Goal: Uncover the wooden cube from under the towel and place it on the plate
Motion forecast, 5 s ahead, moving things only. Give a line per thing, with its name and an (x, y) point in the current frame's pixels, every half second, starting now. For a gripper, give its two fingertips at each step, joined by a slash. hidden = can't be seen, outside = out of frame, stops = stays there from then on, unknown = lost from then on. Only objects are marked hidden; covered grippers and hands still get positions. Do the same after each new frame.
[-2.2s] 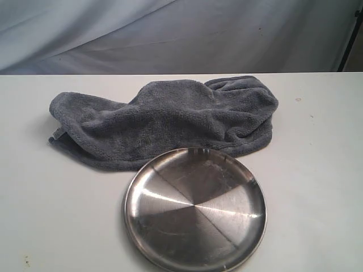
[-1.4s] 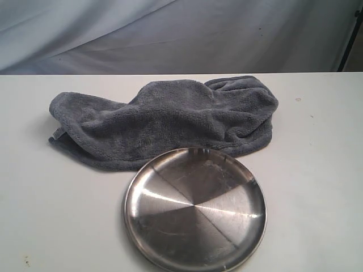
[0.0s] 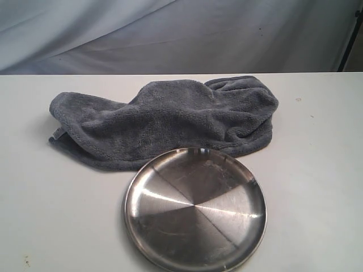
robot's right gripper: outside outside (281, 167)/(281, 167) (205, 164)/(205, 164) (180, 159)/(180, 159) (250, 114)/(250, 114) (211, 75)/(211, 75) (133, 96)/(133, 96) (119, 158)/(119, 158) (182, 164)/(182, 164) (226, 93)/(226, 93)

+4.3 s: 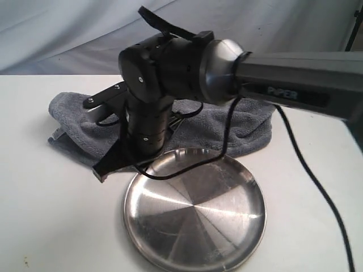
robot's right gripper: (140, 168)/(140, 168) (242, 122)/(242, 122) (201, 82)/(201, 82) (153, 97)/(153, 97) (103, 166)/(103, 166) (166, 141)/(166, 141) (207, 105)/(207, 105) (184, 83)/(184, 83) (147, 84)/(147, 84) (117, 143)/(117, 143) (188, 139)/(188, 139)

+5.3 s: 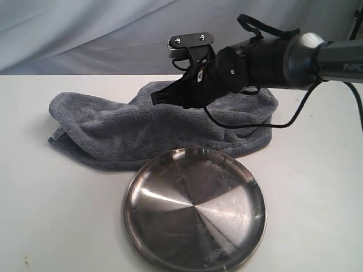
grey towel: (164, 124) (164, 124) (164, 124) (164, 124) (161, 114) (181, 96) (208, 73) (221, 88) (235, 104) (240, 116) (240, 118)
robot's right gripper: (180, 101)/(180, 101) (162, 76)/(167, 76) (153, 98)/(179, 93) (160, 102)/(162, 102) (155, 64)/(156, 63) (175, 22)/(176, 21) outside outside (242, 29)/(243, 29) (231, 89)/(231, 89) (240, 100)/(250, 97)

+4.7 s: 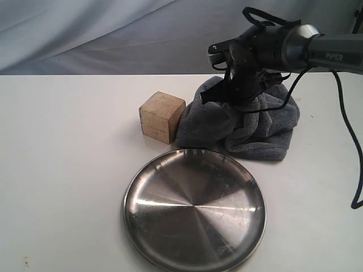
wooden cube: (162, 117) (162, 117) (162, 117) (162, 117) (162, 117) (162, 117) (162, 117) (162, 117) (162, 118) (160, 116) (166, 127)
robot's right gripper: (235, 102)/(236, 102) (229, 99)/(253, 90) (190, 102)/(211, 91) (195, 114)/(213, 101) (191, 105)/(208, 89) (167, 94)/(185, 76) (154, 111)/(177, 83) (152, 116)/(175, 87) (148, 126)/(171, 99) (155, 129)/(173, 108) (147, 118)/(168, 96)

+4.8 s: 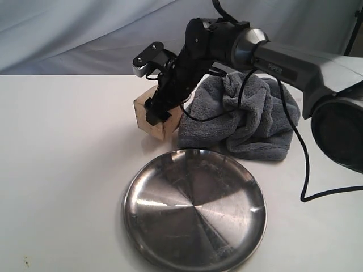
wooden cube: (158, 112) (177, 148) (196, 184) (189, 186) stops
robot's right gripper: (151, 122)/(171, 101) (152, 139)/(176, 116) (187, 196)/(209, 166) (180, 201)/(202, 169) (173, 191)/(202, 153) (163, 168)/(197, 133) (191, 102)/(214, 88) (203, 88)/(206, 86) (276, 54)/(276, 54) (356, 29)/(356, 29) outside

